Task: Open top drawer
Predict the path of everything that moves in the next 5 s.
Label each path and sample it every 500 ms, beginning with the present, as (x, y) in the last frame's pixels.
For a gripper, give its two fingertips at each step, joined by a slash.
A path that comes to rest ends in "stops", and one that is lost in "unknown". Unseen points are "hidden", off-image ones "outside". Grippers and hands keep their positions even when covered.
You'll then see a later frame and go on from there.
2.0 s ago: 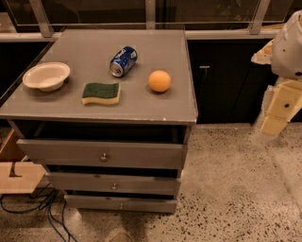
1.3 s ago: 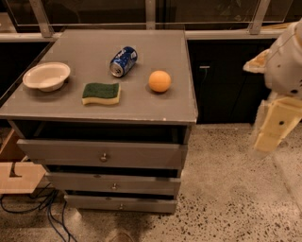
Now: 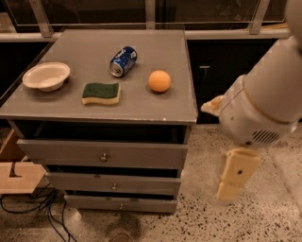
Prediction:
robot gripper: (202, 109)/(223, 202) (185, 125)/(204, 218) (174, 132)/(189, 221) (165, 133)/(176, 218) (156, 135)/(163, 215) (145, 142)/(149, 217) (141, 145)/(144, 218) (128, 149)/(131, 214) (124, 148)/(126, 208) (124, 144)/(126, 202) (126, 142)/(126, 197)

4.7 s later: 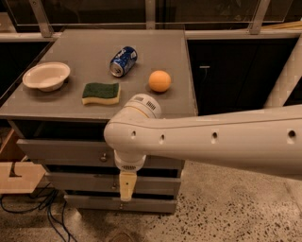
robot gripper: (125, 143)/(126, 199) (126, 141)/(127, 196) (127, 140)/(128, 193) (129, 142)/(130, 193) (131, 145)/(132, 196) (134, 148)/(135, 203) (139, 151)/(139, 210) (142, 152)/(141, 214) (137, 146)/(136, 205) (135, 142)/(134, 199) (134, 144)/(133, 193)

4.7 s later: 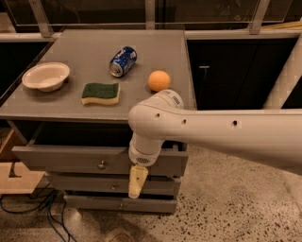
gray top drawer: (101, 151) (101, 151) (101, 151) (100, 152) (100, 154) (99, 156) (99, 157) (98, 159) (98, 161) stops
robot gripper: (134, 141)/(133, 197) (134, 146)/(133, 192) (134, 150)/(134, 187) (134, 155)/(134, 183) (135, 160)/(135, 179) (135, 164)/(135, 176) (136, 167)/(136, 176) (137, 169)/(137, 178) (138, 172)/(138, 180) (138, 173)/(138, 182) (140, 175)/(140, 183)

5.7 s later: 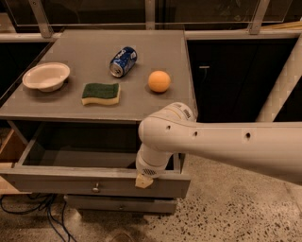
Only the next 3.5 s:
robot gripper: (141, 177)/(141, 185) (142, 179)/(142, 187) (143, 180)/(143, 188) (144, 180)/(144, 188) (146, 181)/(146, 189) (147, 181)/(147, 189) (147, 181)/(147, 189) (144, 162)/(143, 209)

